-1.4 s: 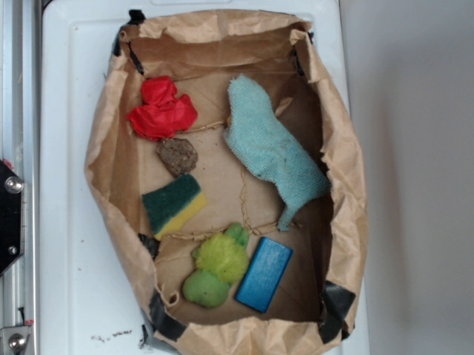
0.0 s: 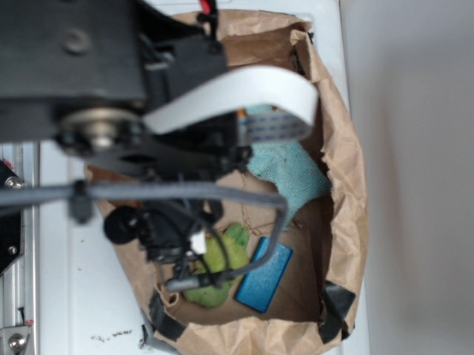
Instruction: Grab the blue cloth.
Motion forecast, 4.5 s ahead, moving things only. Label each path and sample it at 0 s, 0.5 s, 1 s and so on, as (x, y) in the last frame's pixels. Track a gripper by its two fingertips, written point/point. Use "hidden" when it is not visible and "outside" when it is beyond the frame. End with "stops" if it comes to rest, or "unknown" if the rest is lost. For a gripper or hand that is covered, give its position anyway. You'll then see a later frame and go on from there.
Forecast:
black robot gripper: (191, 122)/(181, 226) (209, 116)/(201, 215) (227, 110)/(220, 204) (249, 113)/(243, 200) (272, 122)/(265, 203) (289, 122)/(283, 199) (269, 124)/(263, 190) (257, 134)/(253, 179) (262, 143)/(260, 171) (268, 150)/(267, 166)

